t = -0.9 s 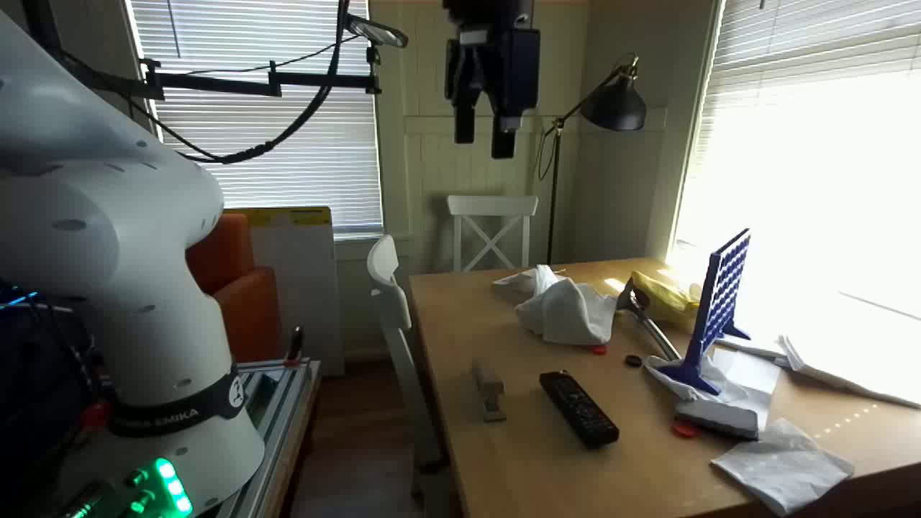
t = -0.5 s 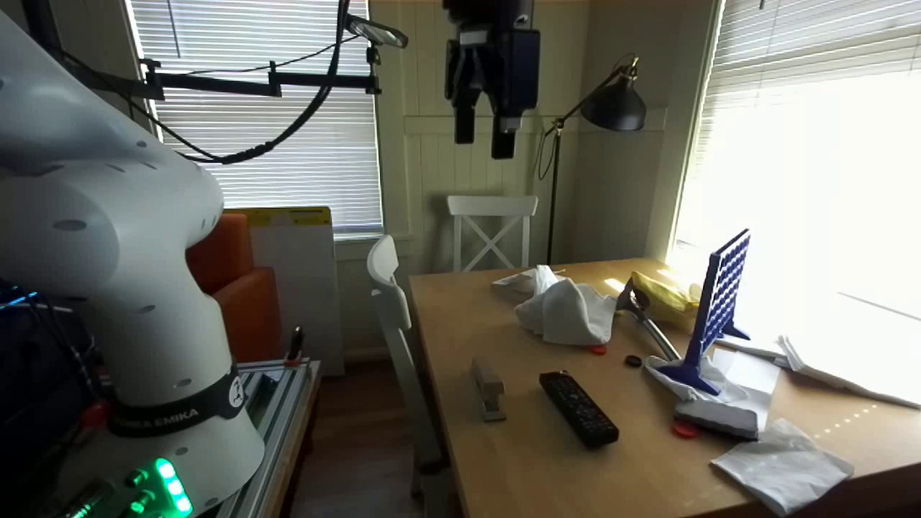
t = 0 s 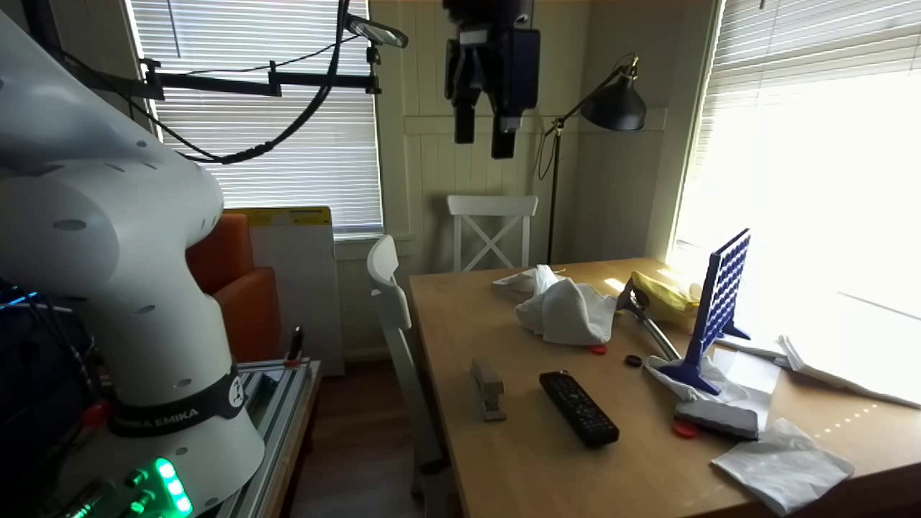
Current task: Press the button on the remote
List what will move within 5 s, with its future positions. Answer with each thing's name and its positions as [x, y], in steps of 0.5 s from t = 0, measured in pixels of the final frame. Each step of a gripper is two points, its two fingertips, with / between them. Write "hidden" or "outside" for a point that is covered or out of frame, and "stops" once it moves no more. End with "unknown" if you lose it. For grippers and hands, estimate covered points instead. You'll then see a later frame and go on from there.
gripper: [505, 157]/[469, 145] [566, 170]/[504, 164] [633, 235]/[552, 230] [652, 307]/[576, 303] [653, 315]/[577, 311] [620, 360]/[571, 356] [607, 392]/[595, 392] [598, 397]/[598, 397] [591, 413]/[590, 413] [594, 427]/[593, 427] [596, 430]/[595, 430]

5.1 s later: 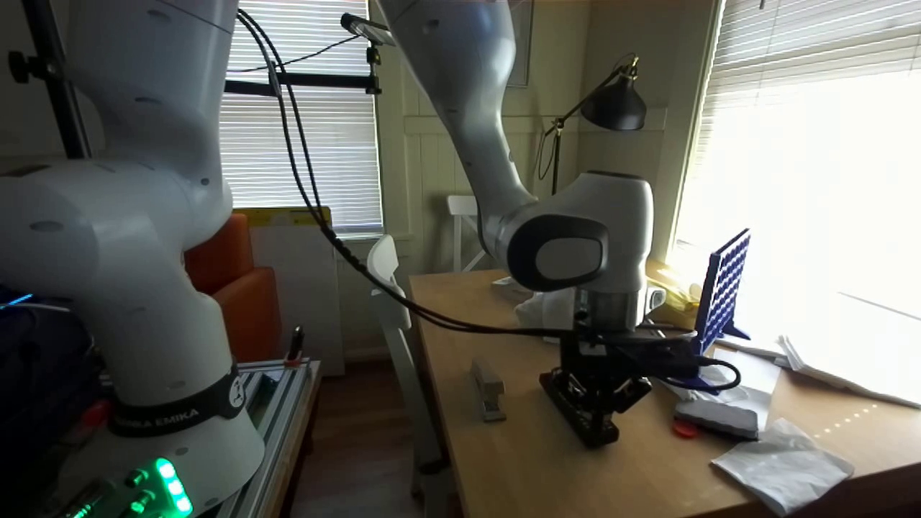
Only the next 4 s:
black remote control: [578, 409] [578, 409] [578, 409] [577, 409] [571, 410] [563, 412] stops
gripper: [596, 431]/[596, 431] [596, 433]/[595, 433] [596, 433]/[595, 433] [596, 436]/[596, 436] [601, 437]/[601, 437] [605, 438]/[604, 438] [608, 421]/[607, 421] [610, 382]/[585, 379] [596, 348]/[543, 327]

